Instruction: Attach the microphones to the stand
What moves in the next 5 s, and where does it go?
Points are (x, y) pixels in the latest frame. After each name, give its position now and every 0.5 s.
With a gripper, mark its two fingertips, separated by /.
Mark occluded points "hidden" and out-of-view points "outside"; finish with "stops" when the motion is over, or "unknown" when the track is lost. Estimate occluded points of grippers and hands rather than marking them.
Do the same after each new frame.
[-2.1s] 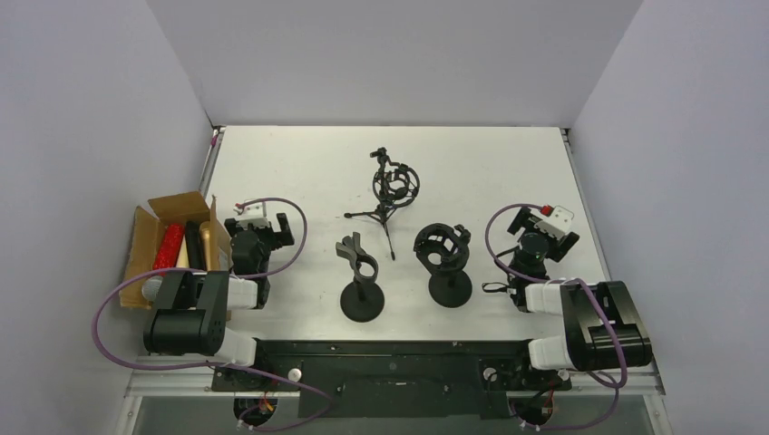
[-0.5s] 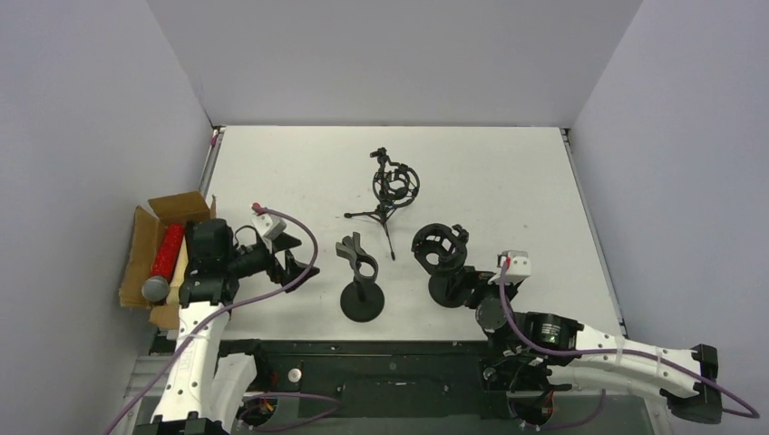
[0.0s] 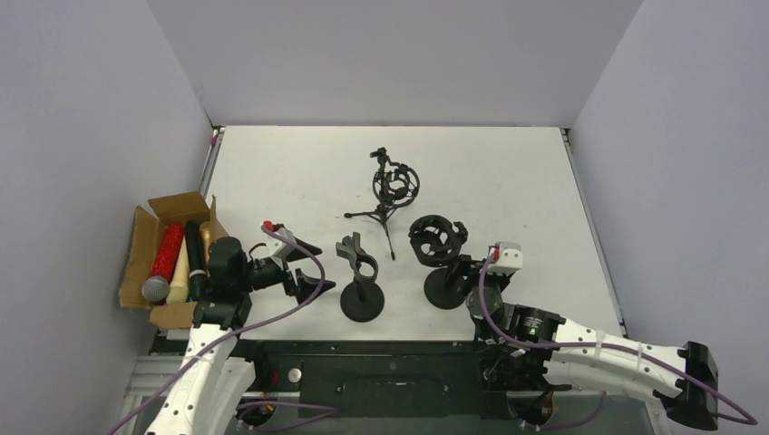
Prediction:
round-base shock mount stand: (440, 257) (442, 246) (468, 210) (467, 162) (459, 150) stops
round-base clip stand: (361, 281) (361, 281) (361, 281) (361, 281) (361, 281) (360, 279) (352, 260) (327, 207) (310, 177) (306, 167) (307, 163)
tripod shock mount stand: (389, 196) (389, 196) (389, 196) (389, 196) (389, 196) (389, 196) (389, 196) (389, 196) (389, 196) (383, 191) (375, 185)
robot's left gripper: (323, 254)/(336, 283) (337, 247)/(349, 277) (348, 257)/(356, 290) (351, 259)/(359, 292) (357, 261)/(364, 293) (366, 269)/(367, 275) (357, 252)/(357, 252) (328, 198)/(329, 199) (311, 166)/(312, 167) (308, 157)/(308, 157) (309, 151)/(310, 152)
robot's right gripper: (450, 257)/(477, 260) (449, 257)/(454, 257) (480, 217)/(485, 218) (479, 159)/(484, 161) (465, 155)/(470, 156) (463, 157)/(483, 164) (453, 199)/(476, 204) (418, 217)/(442, 214) (384, 207)/(405, 198) (378, 184)/(385, 181) (370, 185)/(388, 177)

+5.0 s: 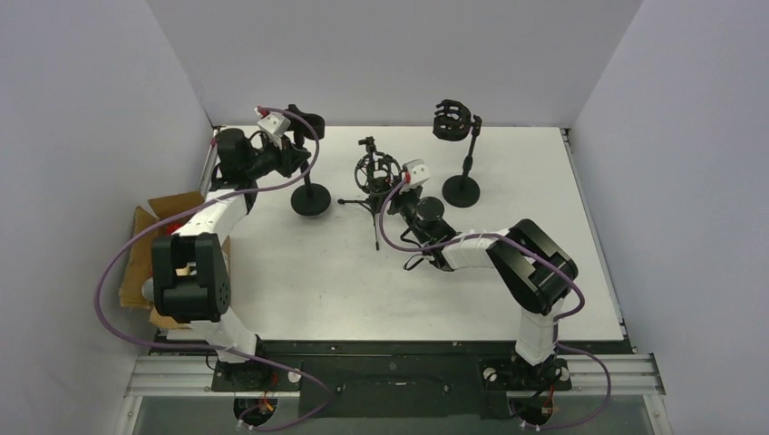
round-base clip stand: (308, 162) (310, 156) (315, 156) (320, 153) (323, 147) stops
tripod shock mount stand: (375, 185) (376, 182) (380, 171) (384, 158) (386, 148) stops
open cardboard box: (178, 260) (178, 260) (178, 260) (178, 260) (178, 260) (178, 260) (178, 260) (178, 260) (178, 259) (186, 256) (247, 235)
red glitter microphone: (165, 262) (165, 262) (165, 262) (165, 262) (165, 262) (165, 262) (165, 262) (165, 262) (167, 262) (175, 257) (235, 227)
black microphone: hidden hidden hidden (196, 261) (196, 261) hidden hidden (196, 261) (196, 261) (203, 257) (258, 236)
cream microphone: hidden (180, 268) (180, 268) (180, 268) (180, 268) (180, 268) (180, 268) (180, 268) (180, 268) (188, 264) (242, 240)
gold microphone: hidden hidden hidden hidden hidden hidden hidden (208, 257) (208, 257) (215, 253) (271, 234)
robot's left gripper: (310, 152)/(310, 152) (312, 147)/(312, 147) (314, 144)/(314, 145) (321, 144)/(322, 144) (325, 135)/(327, 136) (295, 142)/(316, 156) (227, 159)/(264, 168) (123, 239)/(167, 236) (124, 269)/(152, 264) (156, 262)/(156, 262) (223, 228)/(223, 228)
robot's right gripper: (370, 184)/(389, 178) (374, 216)/(379, 215) (355, 197)/(355, 197) (375, 166)/(375, 166) (389, 170)/(389, 170) (388, 194)/(397, 195) (345, 242)/(365, 235) (354, 245)/(373, 237) (361, 249)/(380, 242) (363, 248)/(380, 241) (367, 241)/(384, 235)

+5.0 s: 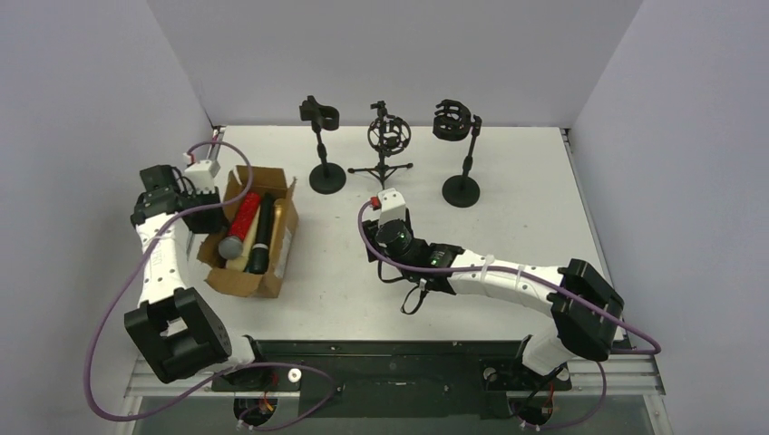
open cardboard box: (251, 233) (292, 235) (304, 241) (306, 242) (316, 242) stops
red glitter microphone: (239, 225) (282, 228) (299, 236) (306, 237) (315, 238) (317, 238) (320, 238) (321, 239) (321, 242) stops
black microphone: (262, 234) (305, 238) (318, 243) (322, 244) (331, 244) (333, 244) stops
cream microphone: (246, 238) (289, 241) (302, 246) (305, 246) (312, 247) (314, 248) (317, 248) stops
gold microphone: (275, 233) (316, 235) (330, 240) (333, 240) (341, 239) (342, 239) (344, 239) (345, 239) (345, 237) hidden hidden
pink microphone: hidden hidden (292, 246) (295, 246) (304, 247) (305, 248) (308, 248) (309, 249) (308, 253) stops
robot's left gripper: (232, 226)/(232, 226) (272, 228)/(272, 228) (283, 241)/(288, 241) (261, 202)/(288, 206) (295, 176)/(316, 194) (306, 173)/(321, 195) (313, 183)/(315, 188) (315, 192)/(315, 192) (312, 185)/(312, 185) (306, 185)/(306, 185) (305, 185)/(305, 185)
robot's right gripper: (367, 240)/(384, 234) (350, 218)/(371, 212) (334, 228)/(355, 222) (344, 232)/(344, 232) (356, 228)/(356, 228) (355, 228)/(355, 228) (359, 226)/(359, 226) (358, 226)/(362, 225) (356, 209)/(369, 202) (320, 254)/(334, 243) (310, 261)/(324, 250)

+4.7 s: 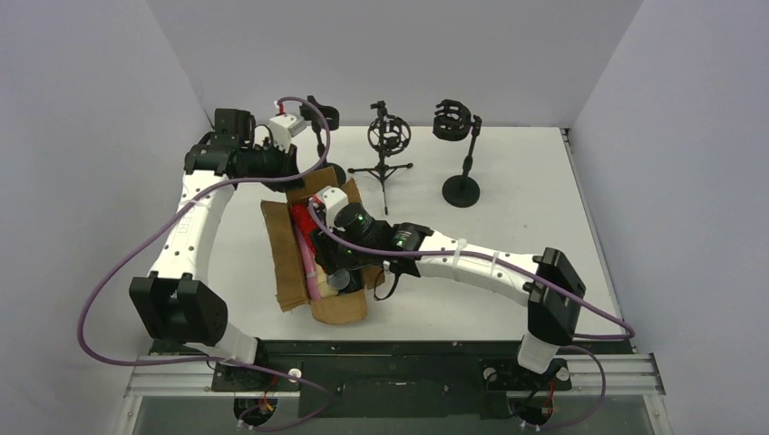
red glitter microphone: (322, 246) (323, 244) (341, 229) (396, 232) (379, 249) (368, 254) stops
robot's right gripper: (315, 260)/(330, 249) (314, 256)/(321, 250) (335, 239)/(344, 232) (406, 229)/(416, 228) (367, 256)/(377, 256) (359, 260)/(371, 260) (376, 236)/(391, 238) (334, 213)/(348, 207) (316, 249)/(330, 240) (323, 247)/(336, 237) (323, 248)/(331, 243)

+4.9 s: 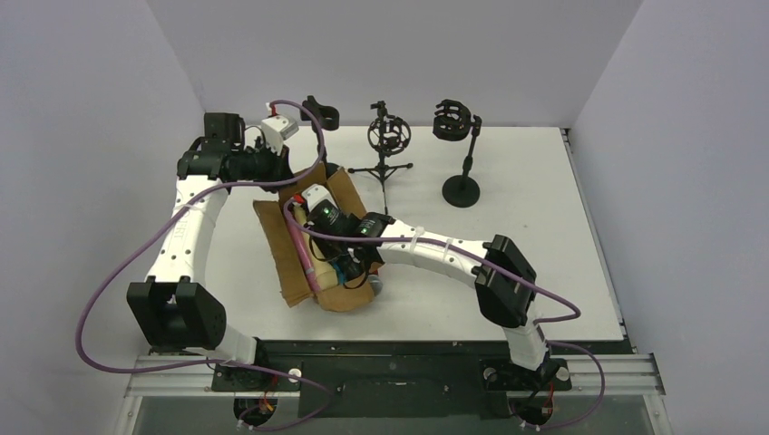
black microphone: (335, 242) (339, 235) (404, 239) (393, 252) (386, 258) stops
cream microphone: (316, 246) (318, 246) (318, 246) (318, 246) (318, 246) (318, 247) (318, 250) (312, 247) (329, 228) (408, 218) (408, 236)
robot's right gripper: (323, 248)/(331, 243) (323, 237)/(331, 232) (398, 236)/(407, 235) (381, 263)/(389, 264) (377, 243)/(394, 246) (343, 213)/(360, 207) (310, 267)/(324, 257) (309, 263)/(316, 259) (324, 247)/(333, 242) (401, 230)/(410, 228) (407, 265)/(415, 266)

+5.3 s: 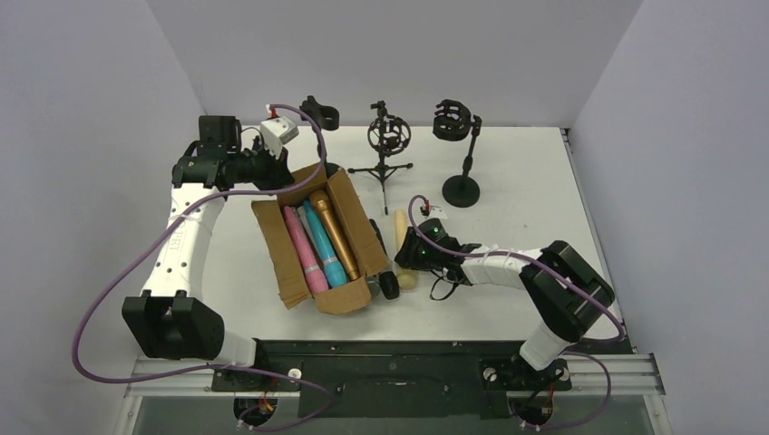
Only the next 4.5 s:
turquoise microphone: (324, 245) (324, 245) (324, 246) (322, 246) (321, 246) (322, 245) (338, 232) (379, 219) (435, 240) (423, 249)
robot's right gripper: (395, 260)/(403, 262) (398, 224)/(413, 227) (320, 230)/(333, 225) (316, 247)/(327, 241) (315, 252)/(325, 247) (312, 257)/(321, 252) (313, 242)/(322, 237) (384, 218)/(393, 216) (425, 245)/(434, 246) (412, 250)/(420, 251)

